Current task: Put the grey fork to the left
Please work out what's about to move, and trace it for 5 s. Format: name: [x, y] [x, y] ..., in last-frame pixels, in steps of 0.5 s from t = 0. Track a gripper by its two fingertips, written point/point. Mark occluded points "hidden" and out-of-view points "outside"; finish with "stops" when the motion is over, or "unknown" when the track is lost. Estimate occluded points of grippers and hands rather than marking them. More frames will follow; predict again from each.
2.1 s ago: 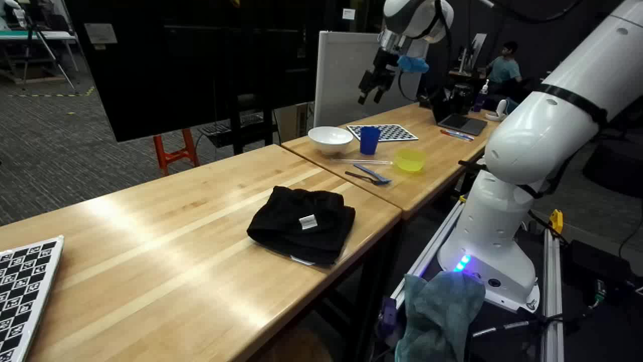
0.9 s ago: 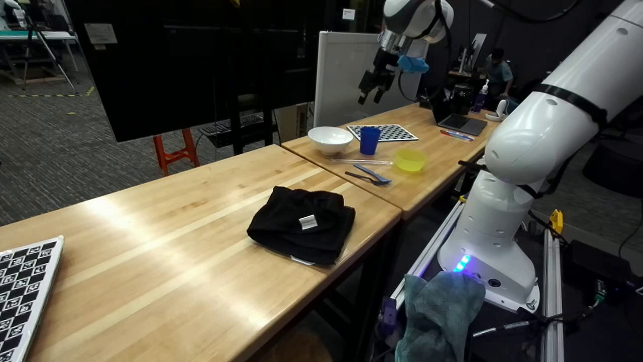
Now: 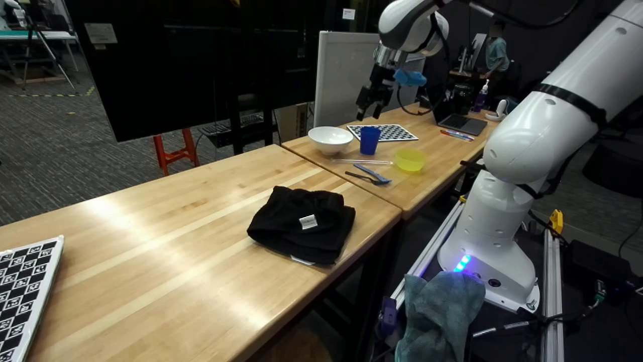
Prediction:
grey-blue plastic fork: [373, 174] [373, 174] [373, 174] [373, 174] [373, 174] [373, 174] [373, 174] [373, 172] [374, 169] [374, 159] [361, 140]
gripper: [374, 118]/[360, 120] [376, 138]/[359, 138] [381, 149]/[363, 147] [382, 154]/[363, 154] [379, 161]/[360, 161] [380, 168]/[361, 169] [379, 171]/[360, 172] [379, 171]/[369, 171] [375, 170]/[372, 170] [371, 156]/[368, 156] [359, 137]/[356, 137]

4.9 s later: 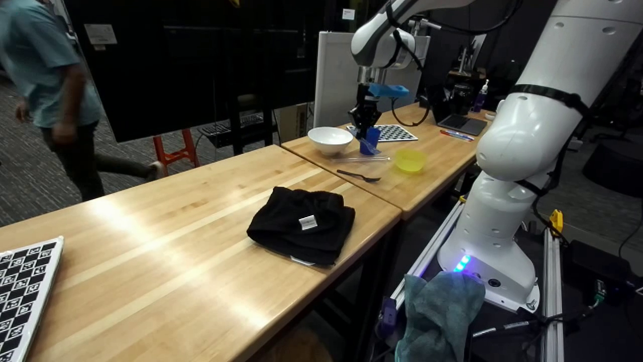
grey-blue plastic fork: [365, 142] [336, 130] [316, 130] [307, 139] [310, 149] [316, 152] [315, 156] [305, 158] [294, 163] [285, 172] [282, 172]
gripper: [362, 139]/[359, 139] [332, 127]/[329, 127] [307, 123]/[304, 124] [303, 137]/[301, 137] [305, 146]/[303, 147] [314, 150]/[312, 151] [312, 154]/[310, 156] [302, 155]/[300, 157] [290, 160]/[288, 162] [281, 168]/[279, 170] [278, 168]/[275, 171]

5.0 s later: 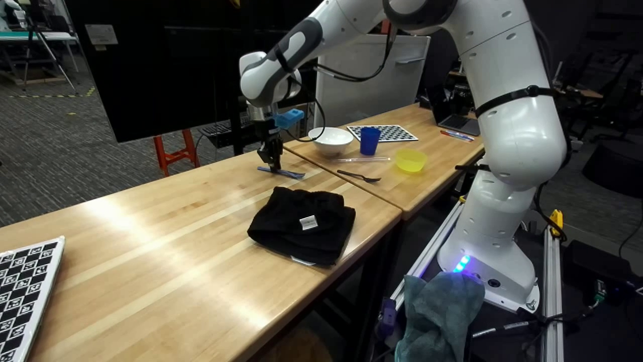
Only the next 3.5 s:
gripper: [278, 168]/[275, 171] [282, 162]/[274, 170] [290, 153]/[279, 163] [298, 141]/[287, 151] [308, 127]/[296, 136] [323, 107]/[310, 115] [339, 93]/[324, 99] [354, 91]/[336, 92]

